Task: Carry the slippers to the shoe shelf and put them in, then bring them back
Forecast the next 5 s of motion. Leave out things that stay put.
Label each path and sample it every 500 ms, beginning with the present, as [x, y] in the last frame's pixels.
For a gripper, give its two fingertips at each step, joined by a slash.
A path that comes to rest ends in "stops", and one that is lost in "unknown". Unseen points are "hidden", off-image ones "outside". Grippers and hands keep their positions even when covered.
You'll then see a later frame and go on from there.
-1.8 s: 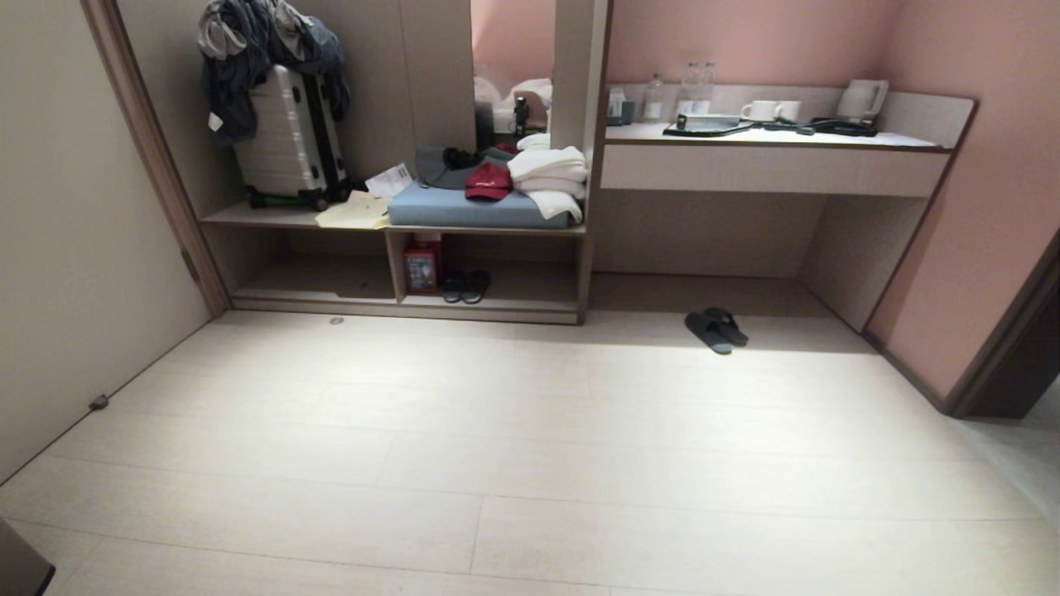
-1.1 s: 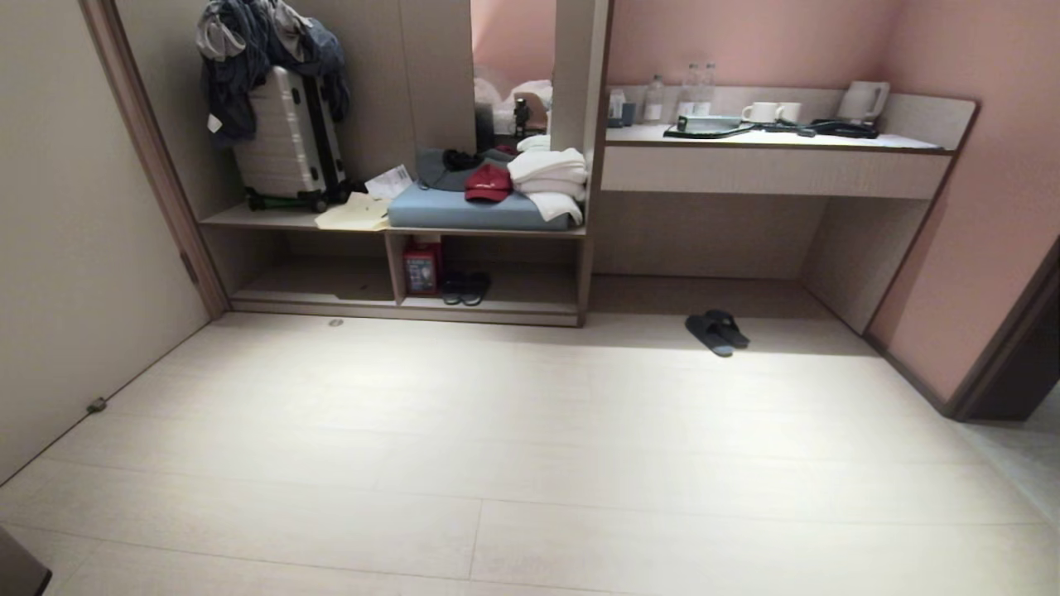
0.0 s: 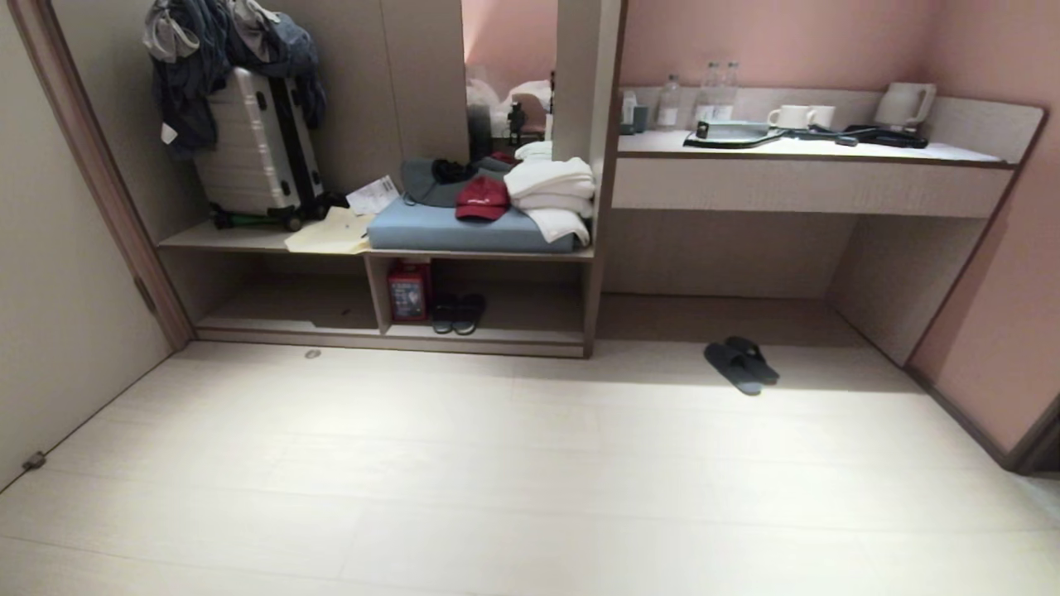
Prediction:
dark gray slipper: [732, 369] [745, 387] [759, 404] [775, 427] [792, 452] [813, 484] [835, 516] [861, 551] [871, 571] [852, 574] [808, 578]
dark gray slipper: [752, 359] [765, 377] [778, 394] [796, 414] [813, 437] [836, 466] [860, 496] [887, 531] [900, 551] [881, 554] [840, 556]

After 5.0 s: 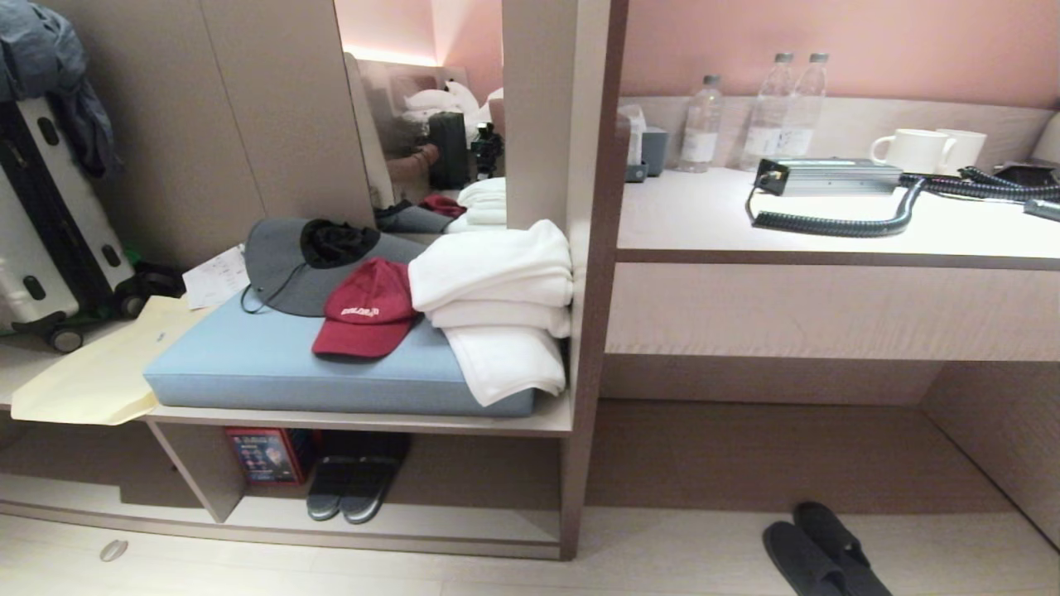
dark gray slipper: [808, 578] [766, 581] [733, 582] [700, 584] [675, 577] [672, 550] [670, 523] [671, 497] [674, 472] [678, 449] [683, 426]
dark gray slipper: [840, 556] [799, 559] [768, 561] [738, 562] [714, 556] [707, 529] [703, 503] [705, 476] [709, 451] [715, 427] [722, 402]

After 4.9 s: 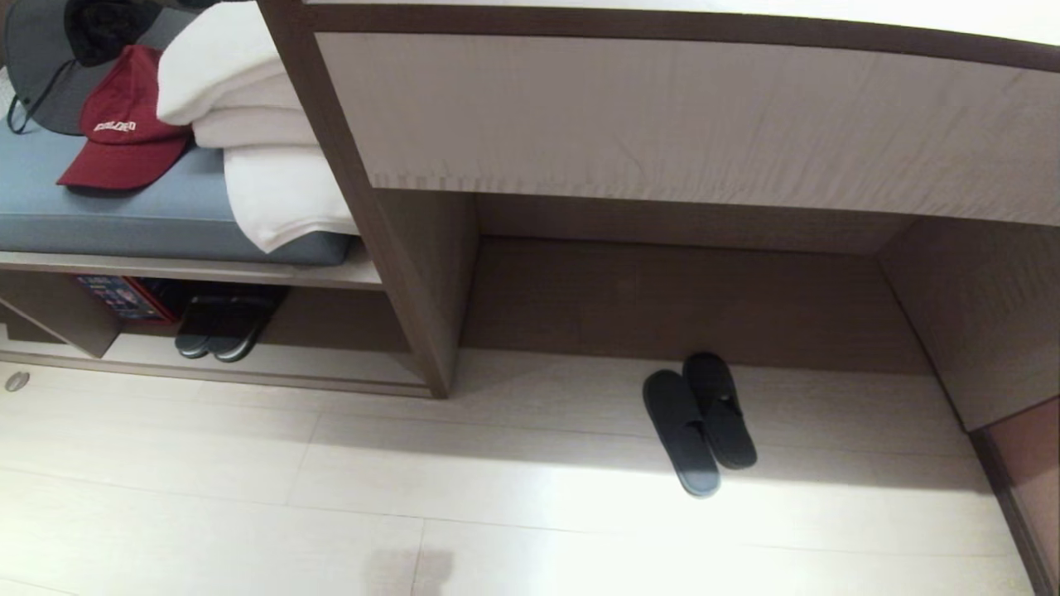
dark gray slipper: [681, 432] [689, 408] [697, 385] [706, 362] [718, 340] [737, 316] [762, 291] [791, 266] [817, 247] stops
dark gray slipper: [719, 409] [730, 385] [741, 360] [754, 337] [772, 312] [798, 286] [831, 258] [869, 230] [903, 209] [911, 204] [911, 204]
robot's right gripper: outside outside outside outside outside outside outside outside outside outside [1049, 429]/[1053, 428]

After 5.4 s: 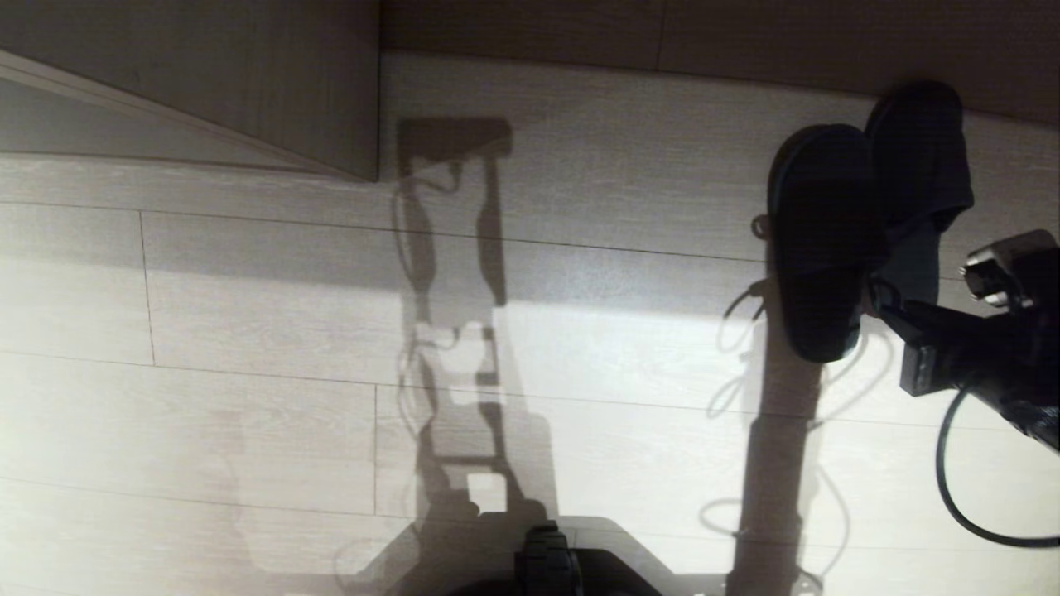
dark gray slipper: [823, 242] [824, 240] [828, 233] [829, 233] [829, 233] [829, 233] [825, 230] [825, 218] [823, 210] [845, 210] [876, 217]
dark gray slipper: [911, 204] [915, 201] [921, 192] [921, 192] [921, 192] [921, 192] [921, 190] [921, 186] [916, 180] [910, 177] [940, 186]
robot's right gripper: [891, 307]/[910, 303] [816, 250]/[880, 233] [809, 262]/[888, 242] [837, 268]/[931, 244] [857, 265]/[953, 243] [850, 232]/[935, 222] [835, 213]/[915, 201] [829, 189]/[907, 175] [834, 182]/[898, 168] [866, 173]/[869, 173] [891, 173]/[894, 172]

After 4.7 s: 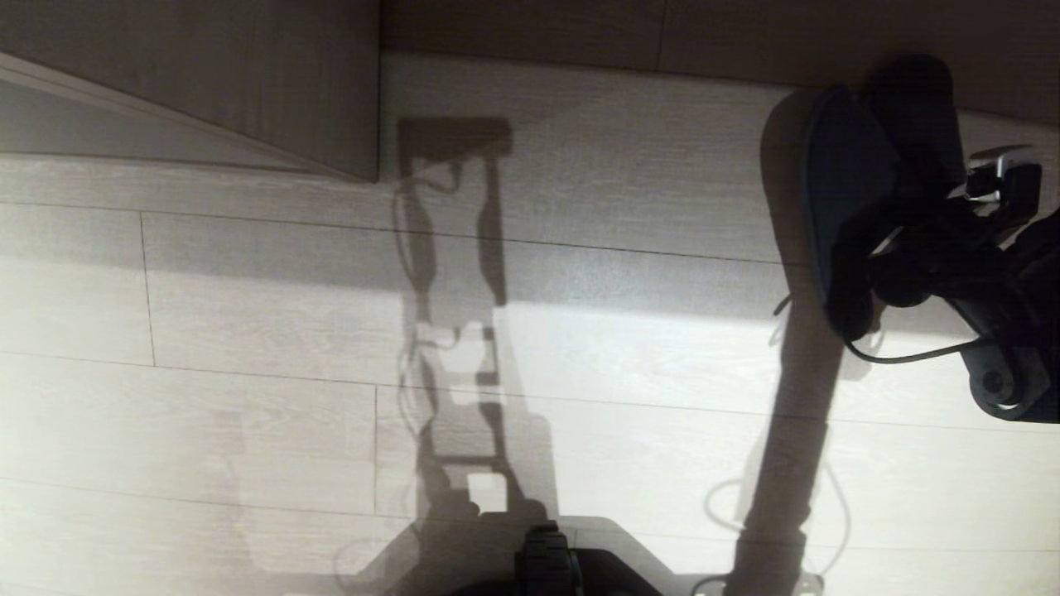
dark gray slipper: [850, 212] [902, 225] [990, 306] [1050, 364] hidden hidden [1029, 581] [1013, 580] stops
dark gray slipper: [913, 179] [965, 197] [1040, 265] [1057, 232] hidden hidden [1052, 500] [1050, 518] stops
robot's right gripper: [870, 173]/[873, 172] [917, 180]/[920, 179] [1000, 241]/[1004, 241] outside outside outside outside outside outside stops

